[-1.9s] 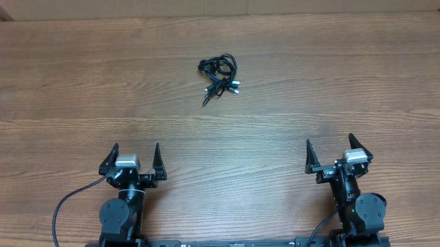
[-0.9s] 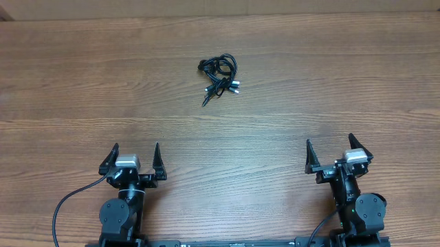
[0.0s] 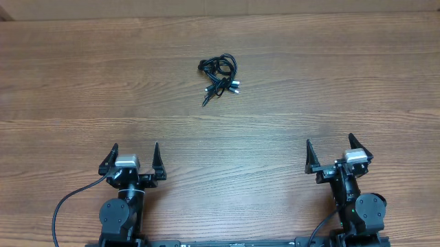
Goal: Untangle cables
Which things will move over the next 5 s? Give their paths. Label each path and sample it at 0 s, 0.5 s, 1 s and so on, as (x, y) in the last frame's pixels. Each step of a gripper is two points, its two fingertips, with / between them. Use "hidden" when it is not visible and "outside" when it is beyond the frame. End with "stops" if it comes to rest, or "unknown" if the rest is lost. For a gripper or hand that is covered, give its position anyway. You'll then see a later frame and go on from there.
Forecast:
robot's left gripper: (119, 145)/(156, 144) (119, 145)/(156, 144) (119, 145)/(156, 144) (121, 150)/(157, 149) (114, 152)/(153, 151) (121, 137)/(160, 138) (131, 118)/(168, 118) (164, 88)/(200, 90) (184, 74)/(217, 76) (193, 76)/(223, 78) (190, 83)/(220, 80)

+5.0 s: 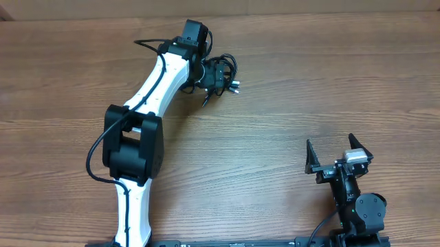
black cable bundle: (220, 76) (220, 76) (220, 76) (218, 75) (217, 75) (216, 75) (216, 76) (214, 79) (207, 92) (205, 107) (229, 127)
robot's left gripper: (190, 83)/(220, 80) (188, 75)/(217, 66) (193, 74)/(222, 69) (196, 78)/(224, 74) (198, 79)/(223, 75) (185, 75)/(213, 68) (190, 75)/(218, 71) (188, 78)/(215, 75) (196, 91)/(202, 90) (197, 110)/(197, 110) (223, 128)/(223, 128)

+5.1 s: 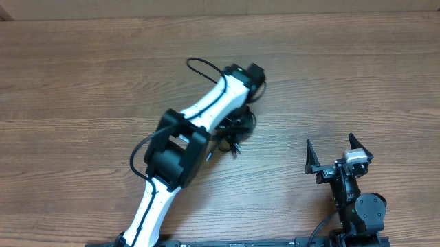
black cable bundle: (234, 131) (237, 140) (240, 150) (237, 154) (234, 153) stops
robot's left gripper: (229, 133)/(229, 133) (236, 144)/(236, 144) (229, 150)/(229, 150) (228, 155)/(228, 155) (225, 153)/(225, 153) (226, 153)/(231, 146) (216, 163)/(232, 138) (197, 151)/(215, 127) (189, 148)/(213, 129) stops
robot's right gripper: (310, 141)/(347, 135) (310, 141)/(347, 135) (310, 141)/(347, 135) (309, 141)/(347, 135) (304, 143)/(340, 135) (300, 147)/(333, 137) (294, 133)/(325, 124) (276, 134)/(299, 127) (262, 141)/(274, 149) (244, 159)/(259, 162) (243, 155)/(260, 158)

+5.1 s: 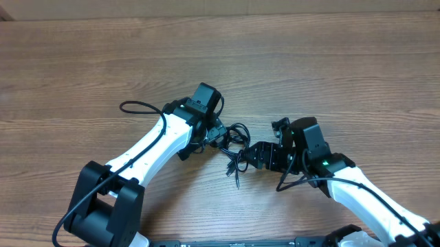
robot's right gripper: (243, 155)/(260, 159) (241, 155)/(256, 160) (232, 159)/(246, 163) (231, 157)/(244, 161) (232, 156)/(239, 158) (234, 153)/(240, 155) (235, 154)/(241, 156) (234, 157)/(240, 160) (231, 158)/(235, 160) stops

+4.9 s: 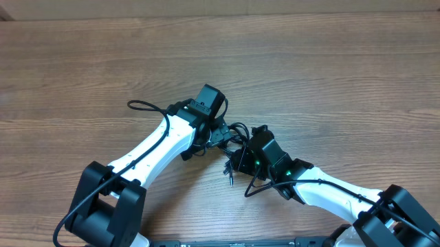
robot's left gripper: (193, 151)/(222, 136) (201, 160)/(229, 147) (196, 150)/(226, 138) (194, 153)/(225, 143) (200, 158)/(226, 151) (200, 157)/(227, 150) (202, 157)/(231, 149) (205, 155)/(222, 148) (193, 146)/(223, 138) (180, 145)/(210, 133) (180, 146)/(210, 136)
robot's right gripper: (234, 158)/(234, 158) (234, 158)/(234, 158) (234, 158)/(234, 158) (234, 158)/(234, 158) (234, 157)/(234, 157) (235, 156)/(235, 156) (243, 152)/(244, 152) (234, 150)/(254, 157) (227, 149)/(246, 156) (220, 149)/(235, 155) (215, 154)/(228, 159)

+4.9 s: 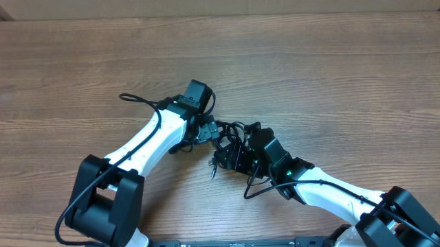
black cable bundle: (227, 144) (226, 144) (226, 142) (229, 144) (235, 143) (236, 143) (235, 142) (234, 142) (236, 142) (239, 141) (241, 141)
robot's left gripper: (180, 145)/(209, 134) (181, 150)/(211, 141) (187, 154)/(217, 145) (187, 162)/(217, 153) (201, 172)/(232, 166) (204, 172)/(230, 166) (182, 151)/(214, 144) (172, 131)/(204, 124) (179, 138)/(210, 134) (183, 140)/(214, 136) (185, 143)/(217, 139)
robot's right gripper: (216, 154)/(229, 159) (218, 153)/(233, 159) (219, 153)/(233, 159) (220, 158)/(234, 165) (236, 146)/(250, 155) (235, 145)/(250, 153) (230, 145)/(246, 151) (229, 146)/(245, 151) (227, 148)/(242, 152) (230, 146)/(247, 150) (232, 148)/(249, 152)

